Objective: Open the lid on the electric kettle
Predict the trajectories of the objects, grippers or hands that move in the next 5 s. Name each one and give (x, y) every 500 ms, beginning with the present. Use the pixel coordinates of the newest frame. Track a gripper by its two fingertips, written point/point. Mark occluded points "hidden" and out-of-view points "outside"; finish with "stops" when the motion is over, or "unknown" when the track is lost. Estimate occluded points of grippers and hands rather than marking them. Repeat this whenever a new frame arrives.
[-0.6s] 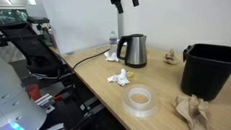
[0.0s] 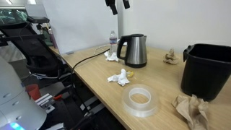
gripper: (127, 8)/(116, 14) (127, 14)/(120, 17) (132, 19)/(130, 20) (132, 25)/(132, 25) (136, 29)/(136, 29) (137, 31)/(137, 31) (136, 33)/(136, 33) stops

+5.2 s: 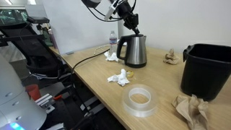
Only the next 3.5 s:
black kettle lid: (137, 35) (137, 35) (137, 35) (135, 32) (133, 29) stops
gripper: (137, 33)/(137, 34) (138, 34)/(137, 34) (138, 33)/(138, 33) (137, 30)/(137, 30) (136, 13)/(136, 13) (130, 8)/(129, 8) (126, 7)/(123, 8) (126, 7)/(123, 8)

